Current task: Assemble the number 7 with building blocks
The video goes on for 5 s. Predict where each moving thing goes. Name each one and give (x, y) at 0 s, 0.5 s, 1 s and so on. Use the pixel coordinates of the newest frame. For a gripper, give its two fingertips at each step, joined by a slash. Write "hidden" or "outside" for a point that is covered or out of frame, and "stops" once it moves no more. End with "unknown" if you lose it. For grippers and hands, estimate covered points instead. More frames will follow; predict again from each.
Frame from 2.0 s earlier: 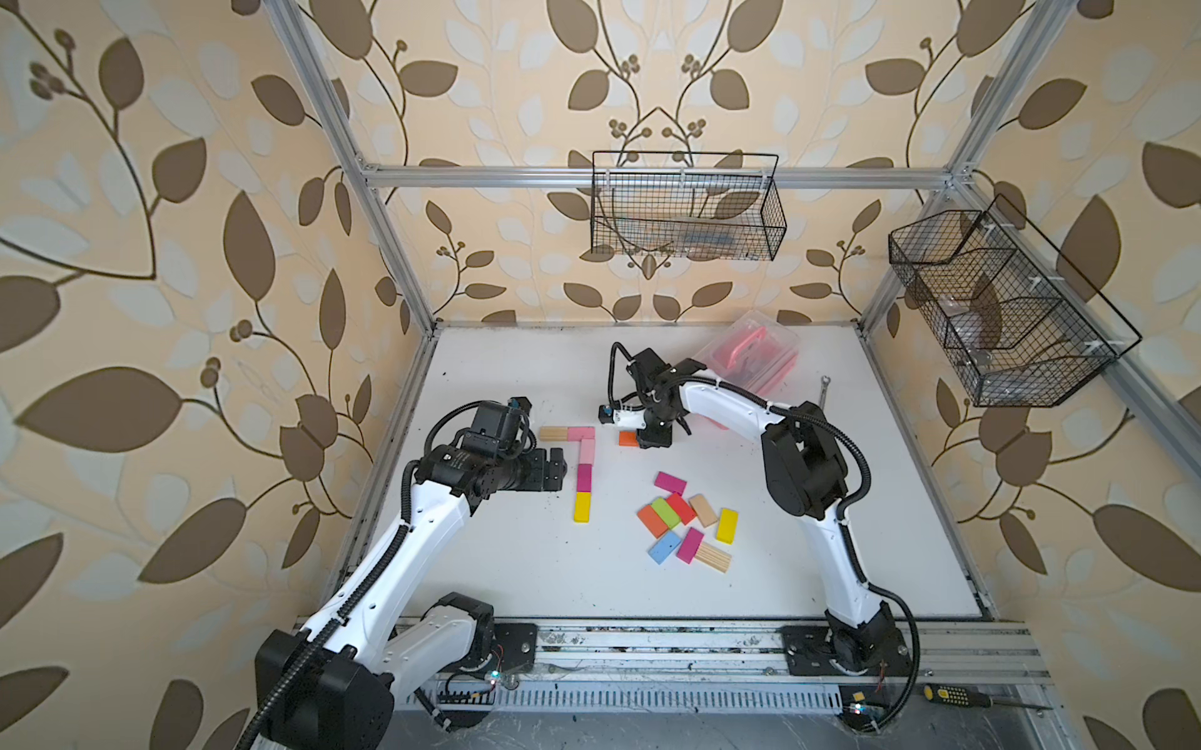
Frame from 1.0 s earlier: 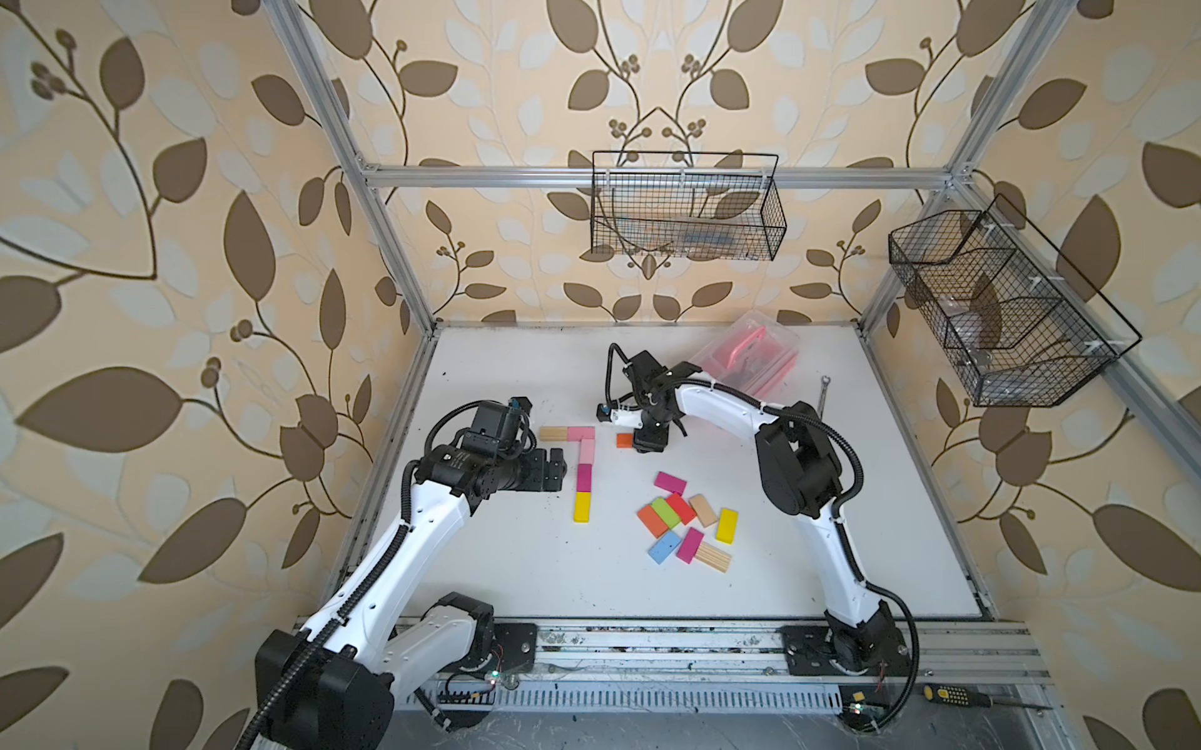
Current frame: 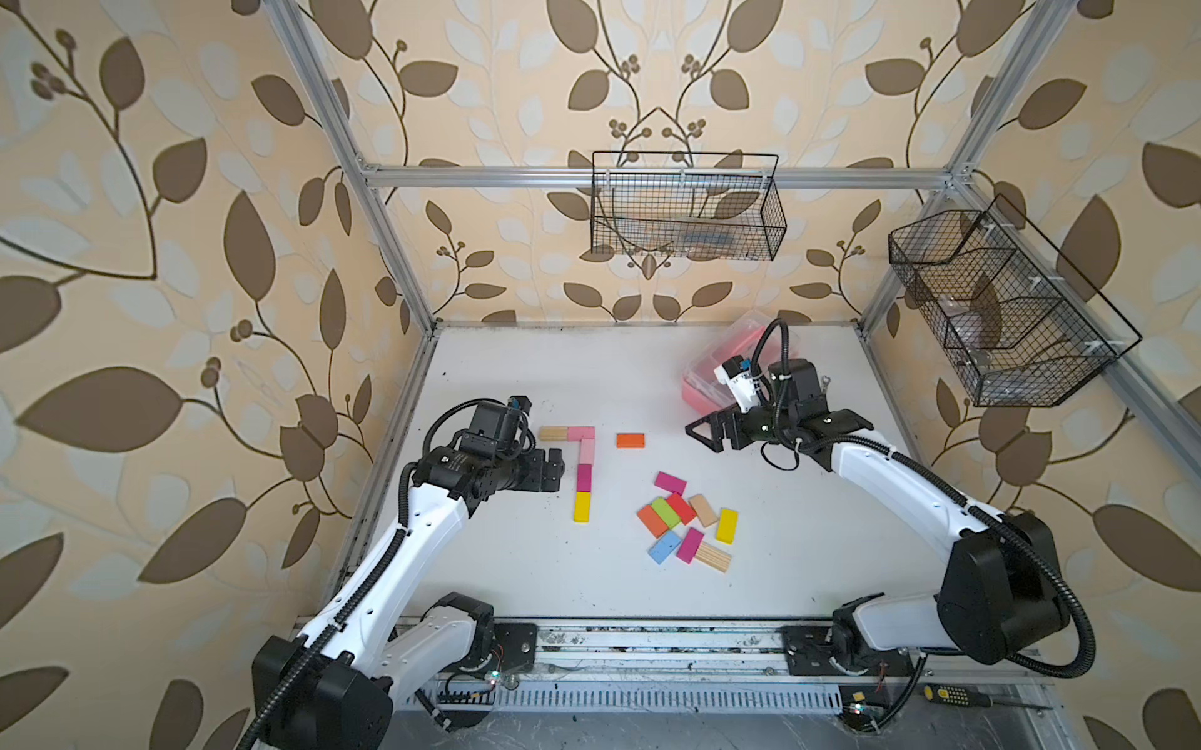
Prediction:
magenta block: (670, 482) (670, 482) (670, 482) (671, 478) (676, 463) (669, 426) (671, 439) (668, 444) (666, 443) (659, 442) (656, 442)
robot's right gripper: (686, 429)/(715, 416) (665, 497)/(691, 467) (667, 487)/(688, 461) (670, 480)/(677, 471) (676, 471)/(681, 463) (669, 431)/(671, 421) (673, 445)/(674, 435) (670, 450)/(670, 440) (669, 448)/(668, 438) (660, 446)/(660, 436) (657, 447)/(656, 437)

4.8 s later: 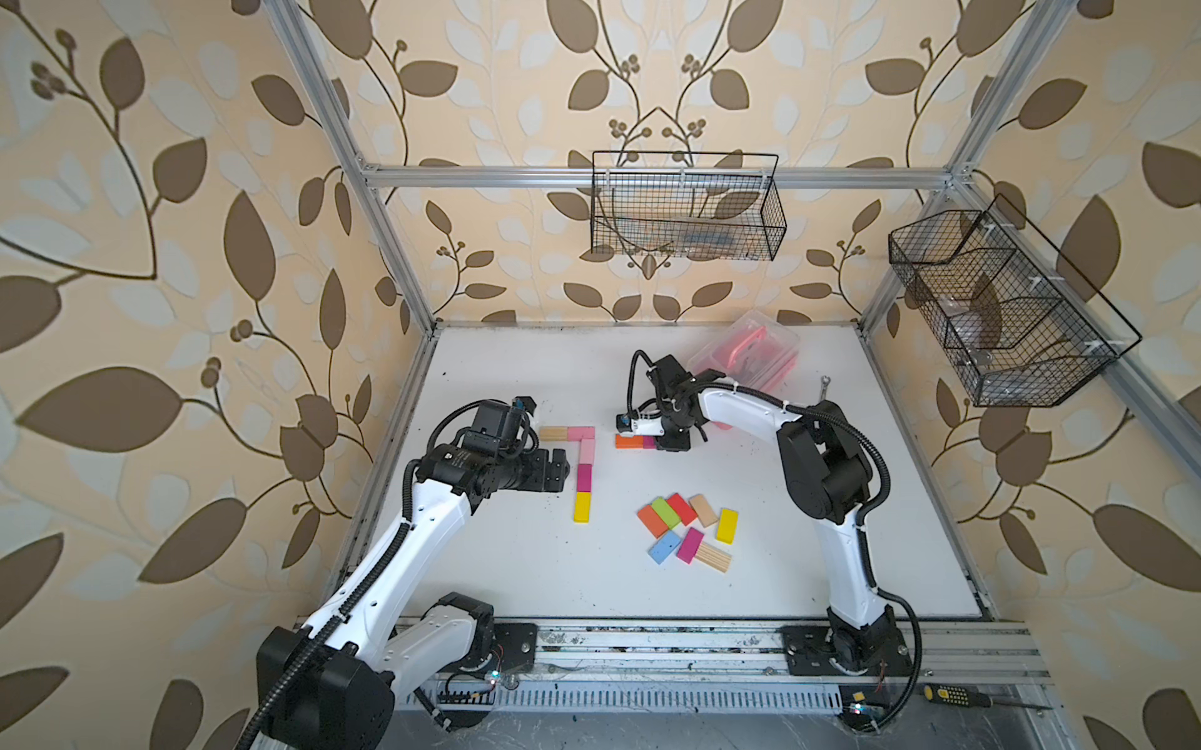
robot's left gripper: (521, 467)/(568, 470) (521, 467)/(568, 470) (521, 467)/(568, 470) (521, 467)/(568, 470) (520, 466)/(568, 469) (539, 463)/(583, 467) (572, 447)/(609, 442) (556, 449)/(594, 444) stops
robot's right gripper: (658, 447)/(658, 437) (655, 448)/(655, 438) (654, 464)/(656, 425) (660, 422)/(670, 376) (701, 383)/(730, 358) (687, 444)/(717, 437) (649, 469)/(682, 478) (628, 455)/(659, 468) (628, 446)/(658, 459) stops

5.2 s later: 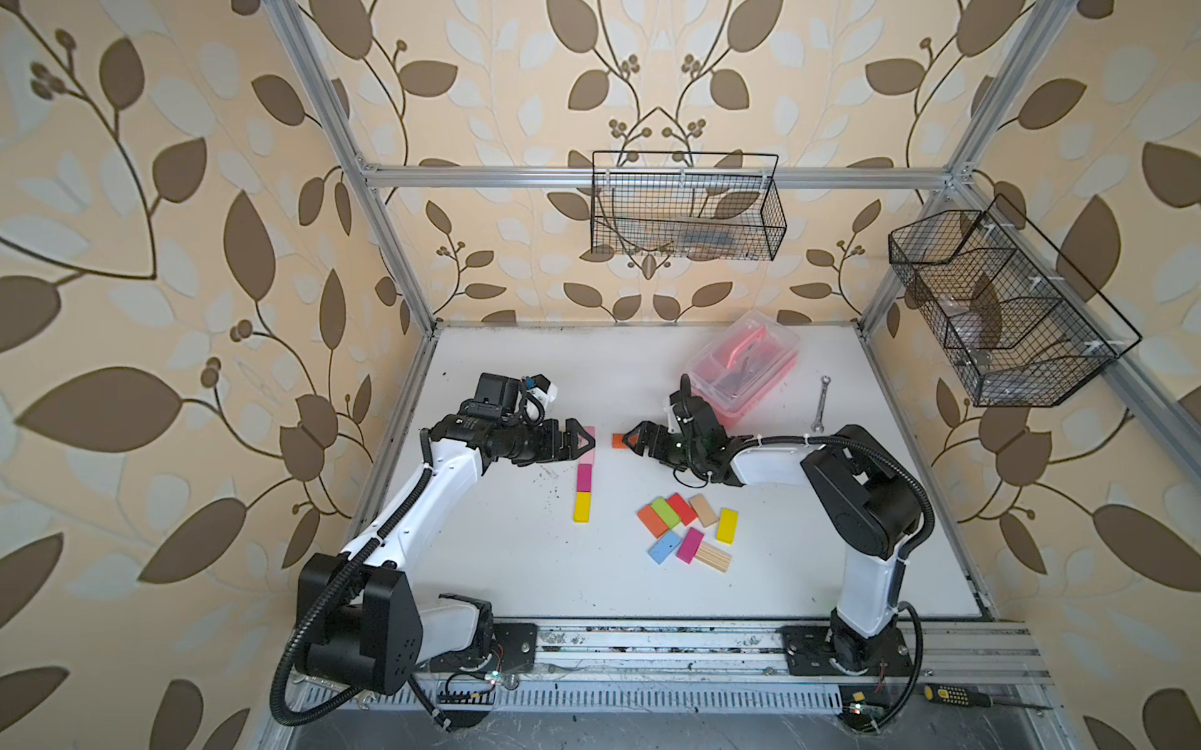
robot's left gripper: (557, 449)/(594, 443) (557, 449)/(594, 443) (556, 449)/(593, 443) (556, 450)/(593, 444) (556, 449)/(593, 444) (555, 456)/(592, 450) (550, 477)/(587, 472) stops
robot's right gripper: (624, 439)/(653, 451) (623, 441)/(652, 453) (653, 427)/(683, 441) (635, 429)/(665, 440) (633, 431)/(663, 442) (680, 435)/(714, 440) (723, 502)/(763, 510) (714, 514)/(751, 522) (711, 515)/(742, 522) (727, 528)/(757, 534) (729, 525)/(746, 528)

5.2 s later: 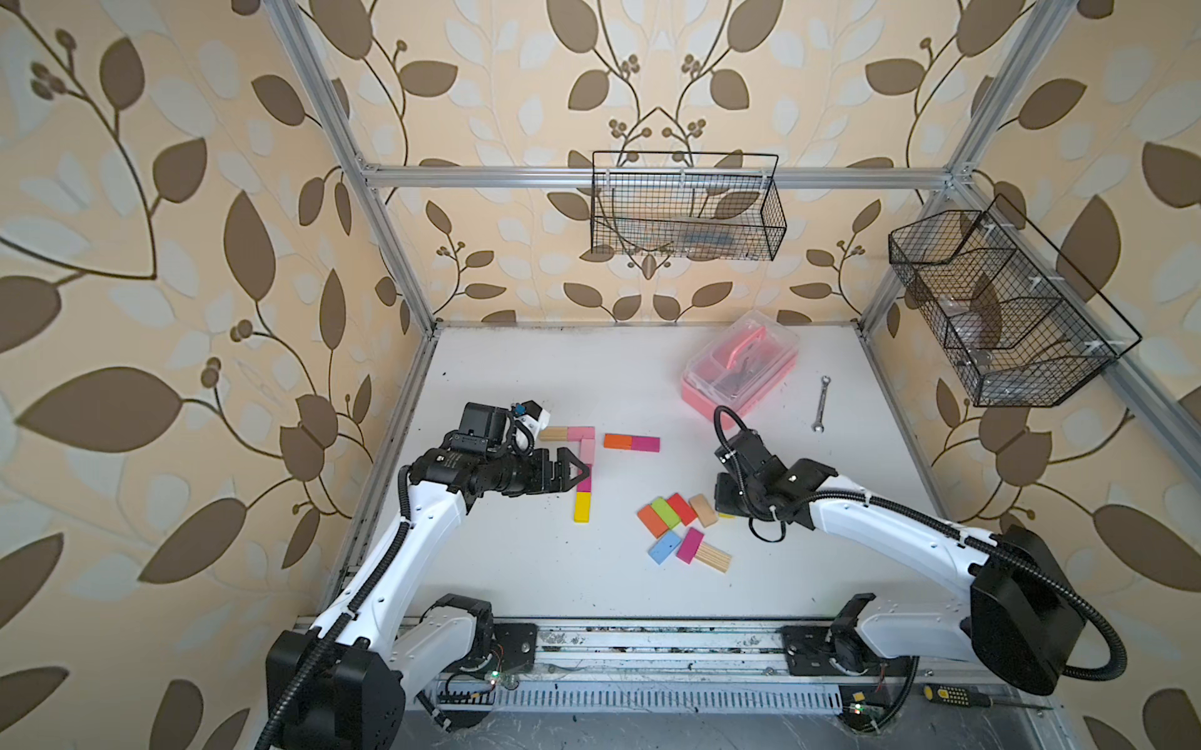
yellow block: (730, 501) (640, 521) (652, 506) (662, 485) (658, 475) stops
red-orange block: (651, 519) (653, 520) (683, 511) (711, 501) (711, 501) (711, 501) (711, 501) (711, 501) hidden hidden hidden
green block: (664, 512) hidden hidden (726, 495) (726, 495) (726, 495) (726, 495) (726, 495) hidden hidden hidden
red block: (681, 508) (681, 508) (712, 502) (743, 497) (743, 497) (743, 497) (743, 497) (743, 497) hidden hidden hidden
plain wooden block: (704, 510) (704, 510) (735, 507) (766, 504) (766, 504) (766, 504) (766, 504) (766, 504) hidden hidden hidden
robot's right gripper: (716, 496)/(732, 499) (609, 522)/(623, 520) (678, 502)/(691, 504) (649, 478)/(663, 480) (650, 472)/(664, 475) (647, 467)/(663, 469) (636, 460)/(668, 468) (637, 482)/(667, 496) (628, 487)/(654, 505) (634, 480)/(657, 501) (636, 476)/(658, 498)

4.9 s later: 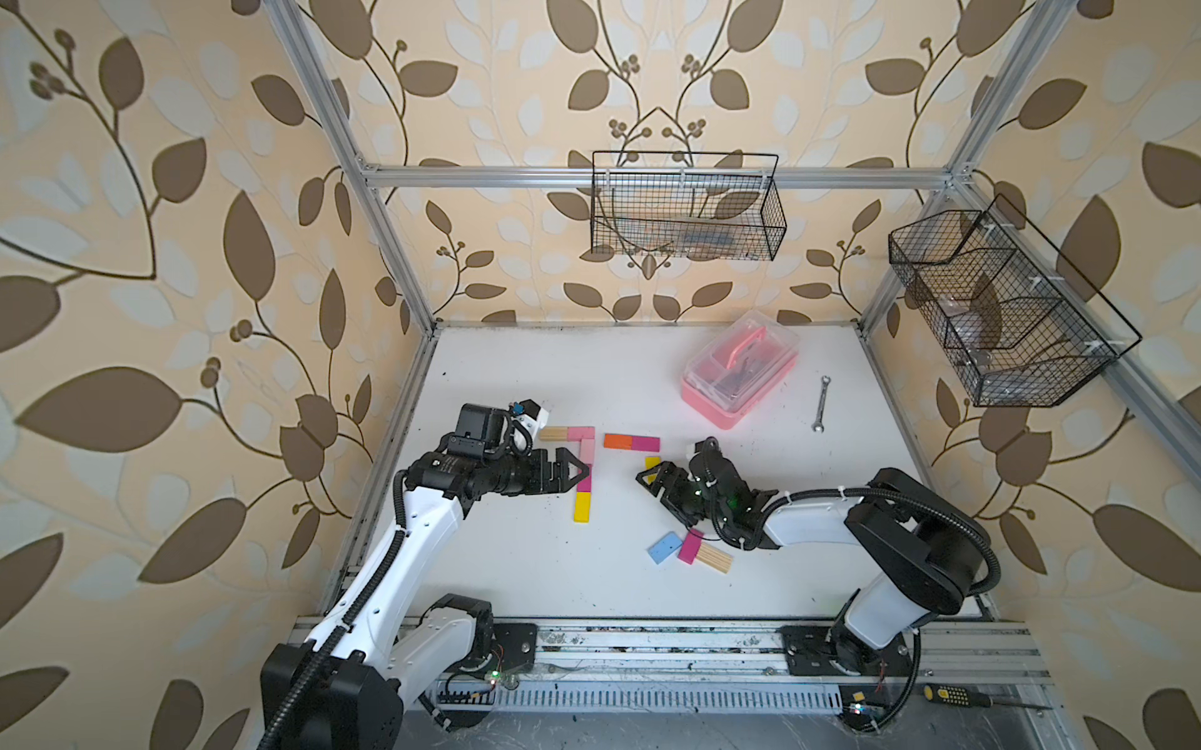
robot's left gripper: (549, 475)/(586, 471) (549, 475)/(587, 471) (549, 475)/(587, 471) (549, 475)/(587, 471) (549, 475)/(587, 471) (549, 475)/(587, 471) (590, 511)/(630, 528) (621, 516)/(664, 544) (626, 520)/(667, 552) (637, 528)/(669, 559) (653, 541)/(666, 554)
robot's right gripper: (638, 477)/(660, 499) (628, 469)/(647, 493) (632, 464)/(650, 489) (634, 463)/(652, 487) (630, 460)/(647, 485) (638, 464)/(661, 485) (727, 427)/(751, 445) (733, 458)/(765, 458) (745, 456)/(780, 457) stops

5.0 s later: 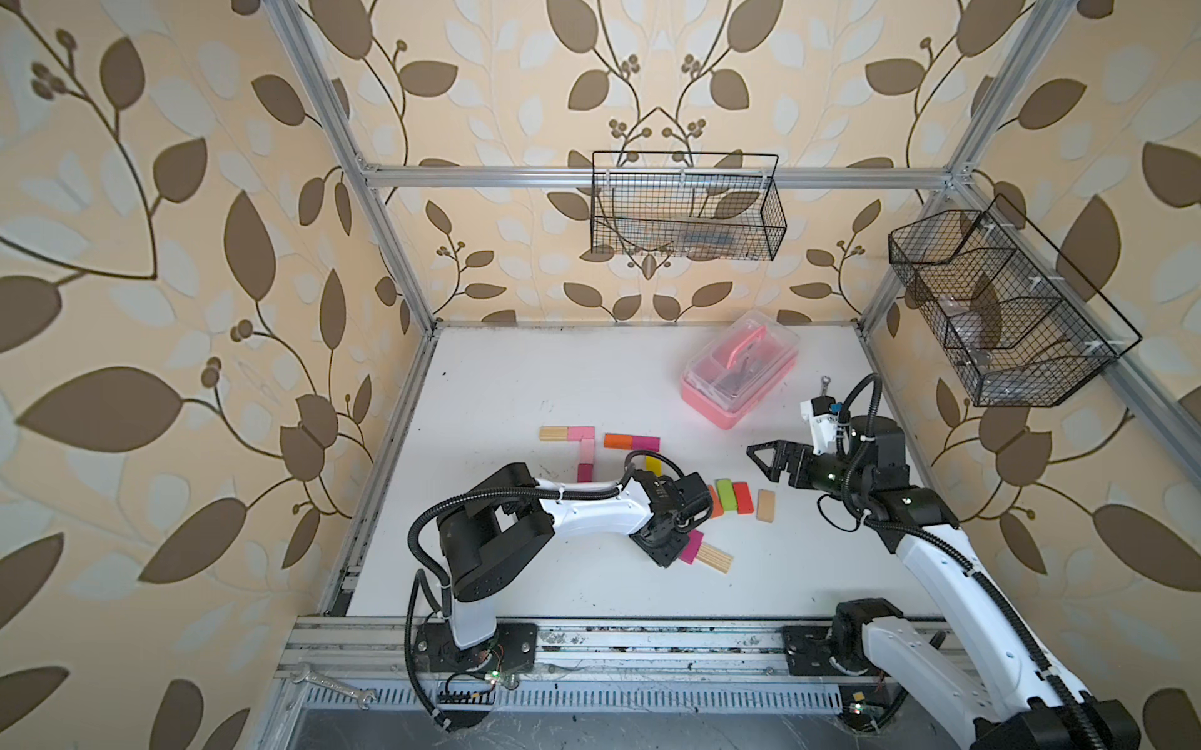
robot's left gripper: (653, 541)/(666, 554) (650, 514)/(664, 519) (629, 502)/(643, 503) (641, 500)/(655, 501) (649, 497)/(662, 498) (649, 497)/(667, 497) (630, 484)/(654, 484) (557, 479)/(581, 474) (539, 486)/(564, 480) stops
robot's right gripper: (748, 450)/(782, 455) (749, 447)/(781, 453) (751, 444)/(782, 451) (751, 444)/(782, 451) (751, 444)/(782, 451) (751, 444)/(781, 451) (701, 480)/(732, 485) (657, 498)/(690, 508) (641, 486)/(671, 498) (634, 481)/(663, 493) (632, 479)/(660, 492)

